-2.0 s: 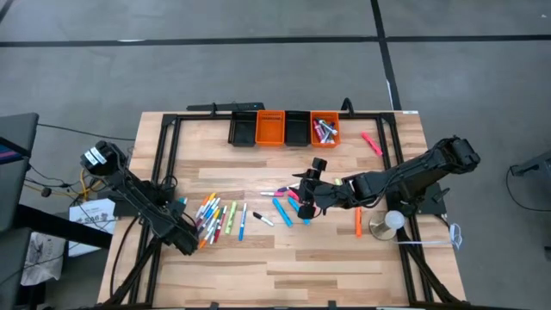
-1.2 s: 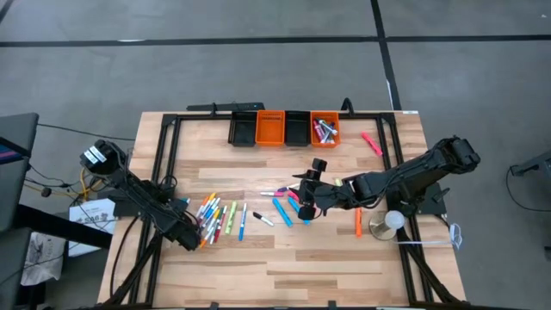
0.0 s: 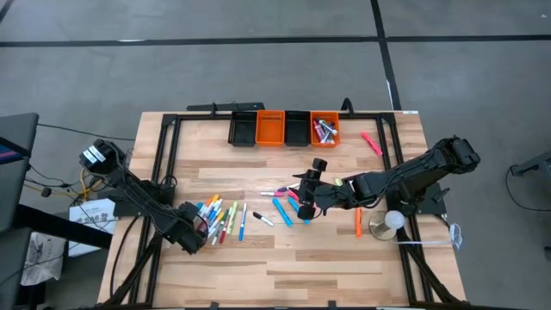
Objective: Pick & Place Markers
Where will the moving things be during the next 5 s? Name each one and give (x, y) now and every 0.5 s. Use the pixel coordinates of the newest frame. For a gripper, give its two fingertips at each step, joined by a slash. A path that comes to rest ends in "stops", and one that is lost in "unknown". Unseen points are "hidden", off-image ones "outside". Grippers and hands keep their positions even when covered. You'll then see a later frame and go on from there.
blue-capped marker: (194, 216) (194, 216) (194, 216) (196, 217) (197, 217) (199, 214) (199, 211) (207, 204) (221, 203) (232, 206) (235, 208)
yellow-capped marker: (215, 223) (215, 223) (215, 223) (215, 211) (214, 207) stops
robot's left gripper: (182, 228)/(186, 230) (183, 228)/(187, 231) (183, 228)/(187, 231) (184, 228)/(189, 231) (186, 228)/(191, 232) (186, 224)/(190, 227) (187, 220)/(191, 223) (196, 216)/(199, 219) (219, 210)/(221, 214) (232, 211)/(232, 216) (235, 214)/(236, 219)
robot's right gripper: (289, 187)/(292, 177) (289, 187)/(292, 177) (289, 187)/(292, 176) (289, 187)/(292, 176) (289, 187)/(292, 176) (289, 187)/(292, 176) (289, 187)/(292, 176) (286, 186)/(290, 176) (274, 201)/(275, 190) (255, 201)/(255, 190) (243, 206)/(241, 195)

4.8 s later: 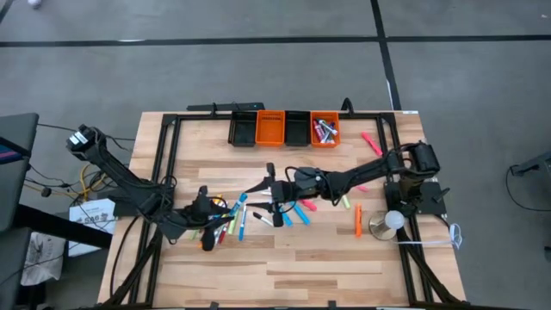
robot's right gripper: (245, 205)/(244, 194) (243, 209)/(241, 198) (243, 209)/(241, 198) (243, 209)/(240, 199) (242, 208)/(241, 199) (242, 205)/(240, 197) (242, 203)/(242, 203) (244, 203)/(242, 197) (240, 209)/(237, 195) (232, 209)/(229, 198) (232, 208)/(231, 205)

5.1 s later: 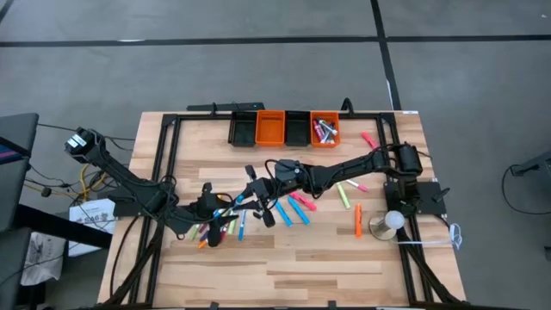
blue-capped marker: (229, 207) (244, 187) (283, 132) (299, 131) (314, 129) (326, 128) stops
robot's left gripper: (238, 206)/(240, 216) (238, 202)/(241, 218) (243, 189)/(247, 203) (244, 179)/(249, 192) (243, 179)/(248, 192) (243, 179)/(248, 192) (244, 184)/(247, 197) (240, 188)/(244, 200) (242, 194)/(246, 205) (242, 196)/(243, 207) (231, 197)/(234, 206)
robot's right gripper: (232, 208)/(231, 205) (241, 190)/(240, 187) (279, 136)/(280, 134) (303, 125)/(305, 123) (314, 132)/(316, 130) (319, 130)/(323, 125) (319, 125)/(324, 119) (311, 163)/(314, 156) (300, 190)/(301, 181) stops

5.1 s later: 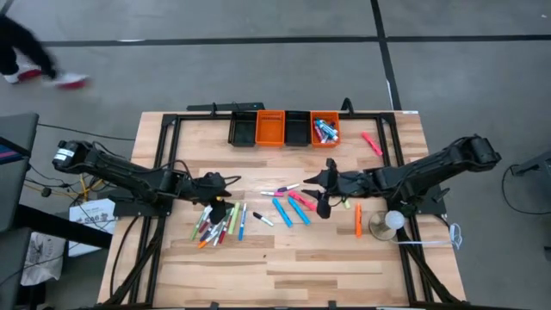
robot's right gripper: (302, 189)/(303, 182) (305, 177)/(308, 172) (301, 183)/(303, 176) (300, 186)/(301, 179) (300, 186)/(302, 179) (300, 186)/(302, 179) (307, 198)/(309, 191) (307, 198)/(308, 192) (330, 192)/(333, 187) (339, 179)/(343, 175) (336, 184)/(341, 178)

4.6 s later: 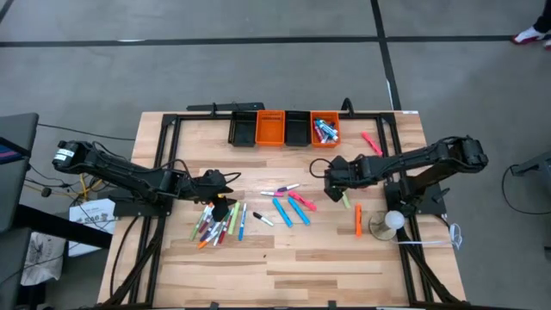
light green highlighter: (342, 193) (342, 193) (342, 193) (342, 194) (331, 183) (303, 148) (297, 129) stops
robot's right gripper: (339, 179)/(343, 175) (336, 187)/(342, 180) (339, 195)/(345, 187) (337, 194)/(338, 192) (326, 187)/(327, 185) (298, 139)/(299, 137) (290, 122)/(292, 120) (294, 125)/(298, 122) (301, 123)/(306, 118) (345, 117)/(351, 113) (363, 133)/(369, 128)

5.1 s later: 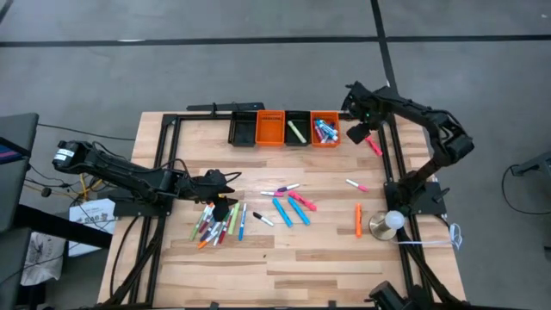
pink highlighter: (372, 144) (372, 144) (372, 144) (372, 145) (370, 147) (368, 149) (368, 141) (352, 129) (318, 123) (300, 125) (298, 129)
robot's right gripper: (365, 135)/(371, 130) (368, 143)/(372, 138) (363, 138)/(368, 135) (368, 144)/(373, 140) (362, 151)/(367, 147) (366, 151)/(367, 150) (368, 141)/(370, 140) (347, 129)/(349, 128) (308, 122)/(309, 121) (299, 126)/(300, 125) (296, 129)/(301, 125)

